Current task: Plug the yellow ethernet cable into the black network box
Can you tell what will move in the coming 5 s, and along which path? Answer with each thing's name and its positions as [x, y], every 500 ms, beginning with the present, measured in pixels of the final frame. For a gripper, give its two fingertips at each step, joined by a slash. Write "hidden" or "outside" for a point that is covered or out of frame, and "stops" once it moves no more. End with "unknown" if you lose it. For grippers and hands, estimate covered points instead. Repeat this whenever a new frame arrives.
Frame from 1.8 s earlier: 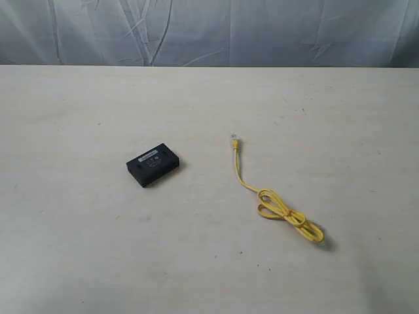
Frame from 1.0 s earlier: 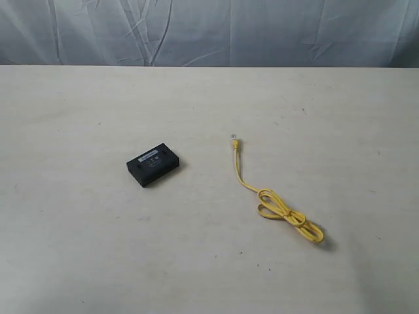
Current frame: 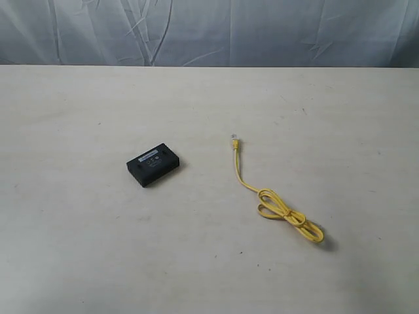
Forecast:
yellow ethernet cable: [280, 205] [280, 205] [280, 205] [280, 205] [280, 205] [288, 201] [304, 197] [299, 203] [270, 209] [268, 210] [264, 209]
robot's left gripper: outside outside outside outside outside outside outside outside outside outside [6, 87]/[6, 87]
robot's right gripper: outside [376, 127]/[376, 127] [247, 130]/[247, 130] [235, 146]/[235, 146] [223, 153]/[237, 151] [229, 160]/[240, 159] [239, 149]/[241, 148] [228, 184]/[229, 183] [191, 206]/[193, 205] [192, 212]/[193, 210] [185, 205]/[186, 204]

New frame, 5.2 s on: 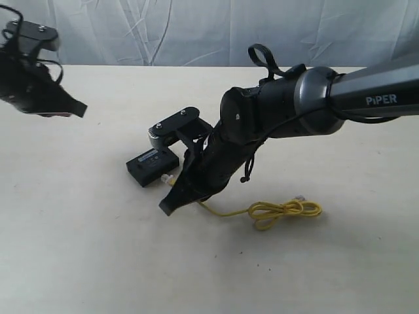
yellow ethernet cable: [262, 207] [259, 206] [248, 205] [251, 203] [256, 202] [256, 200] stops
robot's left gripper: [74, 111]/[74, 112] [146, 152]/[146, 152] [149, 162]/[149, 162] [149, 163]/[149, 163] [146, 166]/[146, 166] [147, 166]/[147, 166] [147, 166]/[147, 166] [148, 166]/[148, 166] [148, 167]/[149, 167] [48, 92]/[49, 92] outside
robot's right gripper: [183, 201]/[185, 200] [181, 205]/[182, 204] [170, 204]/[171, 202] [175, 202]/[176, 201] [180, 196]/[181, 194] [180, 196]/[182, 195] [178, 195]/[179, 194] [177, 194]/[178, 193] [163, 197]/[181, 181] [264, 141]/[264, 141] [360, 156]/[360, 156]

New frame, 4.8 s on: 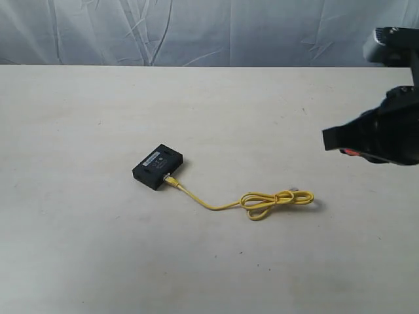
robot's right gripper: [342, 147]/[342, 147] [368, 149]/[369, 149] outside outside outside outside outside stops

